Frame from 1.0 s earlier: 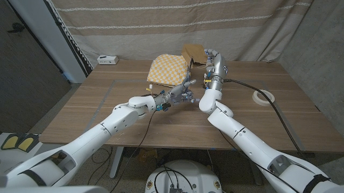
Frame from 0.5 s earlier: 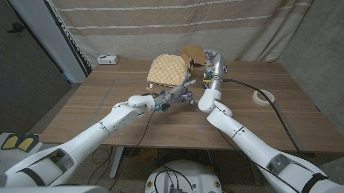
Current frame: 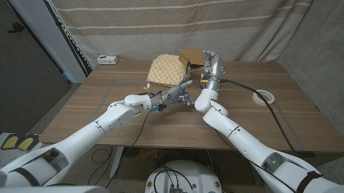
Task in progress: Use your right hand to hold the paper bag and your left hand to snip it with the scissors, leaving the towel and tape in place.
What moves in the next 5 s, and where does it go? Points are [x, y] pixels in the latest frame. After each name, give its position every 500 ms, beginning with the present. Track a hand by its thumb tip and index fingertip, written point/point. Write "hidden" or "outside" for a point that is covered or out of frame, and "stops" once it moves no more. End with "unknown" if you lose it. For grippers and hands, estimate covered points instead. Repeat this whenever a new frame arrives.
brown paper bag: [192, 58] [192, 60] [191, 61] [191, 59] [190, 61] [190, 62] [189, 63] stops
right robot hand: [205, 61]/[203, 52] [206, 62]/[204, 53] [206, 62]/[204, 53] [204, 61]/[203, 53] [203, 61]/[201, 53] [201, 62]/[199, 53] [199, 63]/[197, 53] [197, 63]/[195, 54] [198, 64]/[196, 54] stops

